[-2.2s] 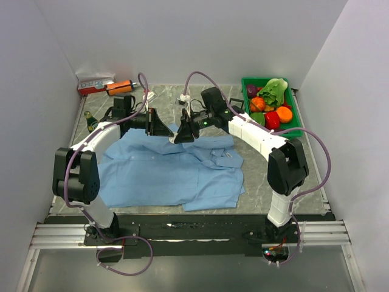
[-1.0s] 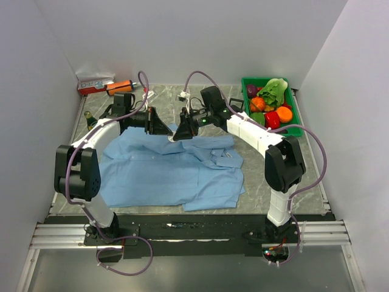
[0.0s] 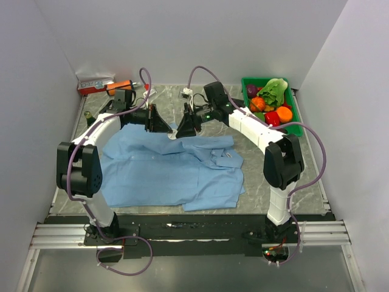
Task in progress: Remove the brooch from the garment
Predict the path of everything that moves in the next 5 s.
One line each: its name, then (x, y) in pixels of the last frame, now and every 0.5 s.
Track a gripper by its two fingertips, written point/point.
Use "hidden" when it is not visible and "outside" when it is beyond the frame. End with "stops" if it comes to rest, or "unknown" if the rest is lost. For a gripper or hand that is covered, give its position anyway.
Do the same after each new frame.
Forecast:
round white brooch: (172, 135) (172, 135) (172, 135) (172, 134) (173, 134) (173, 134) (173, 133) (173, 132) (173, 131) (175, 131) (175, 124)
robot's left gripper: (172, 131)/(172, 131) (172, 131)/(172, 131) (173, 131)/(173, 131) (173, 130)/(173, 130) (173, 130)/(173, 130) (173, 130)/(173, 130) (173, 129)/(173, 129) (173, 128)/(173, 128) (173, 126)/(173, 126) (174, 125)/(174, 125) (174, 121)/(174, 121)
robot's right gripper: (175, 137)/(176, 133) (173, 136)/(174, 133) (171, 138)/(172, 135) (172, 139)/(173, 134) (172, 136)/(172, 133) (172, 135)/(172, 134) (172, 134)/(172, 133) (171, 131)/(171, 131) (171, 128)/(172, 128) (180, 124)/(182, 122) (181, 125)/(182, 122)

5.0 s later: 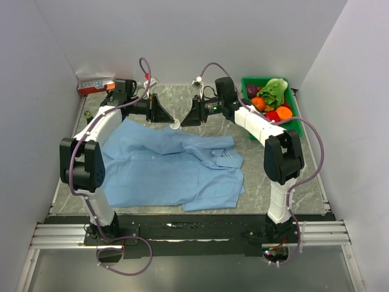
round white brooch: (175, 124) (175, 124) (175, 123) (187, 114) (202, 102) hidden hidden hidden hidden hidden hidden
robot's left gripper: (174, 121)/(174, 121) (175, 120)/(175, 120) (175, 120)/(175, 120) (172, 114)/(176, 117) (153, 105)/(165, 108) (151, 107)/(164, 109) (152, 108)/(165, 110) stops
robot's right gripper: (181, 125)/(182, 122) (179, 123)/(180, 121) (177, 124)/(177, 123) (178, 121)/(178, 121) (218, 96)/(218, 96) (230, 110)/(230, 110) stops

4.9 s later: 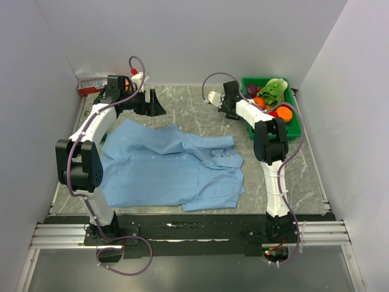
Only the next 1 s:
robot's right gripper: (233, 110)/(233, 110) (232, 116)/(232, 114) (233, 121)/(234, 118)

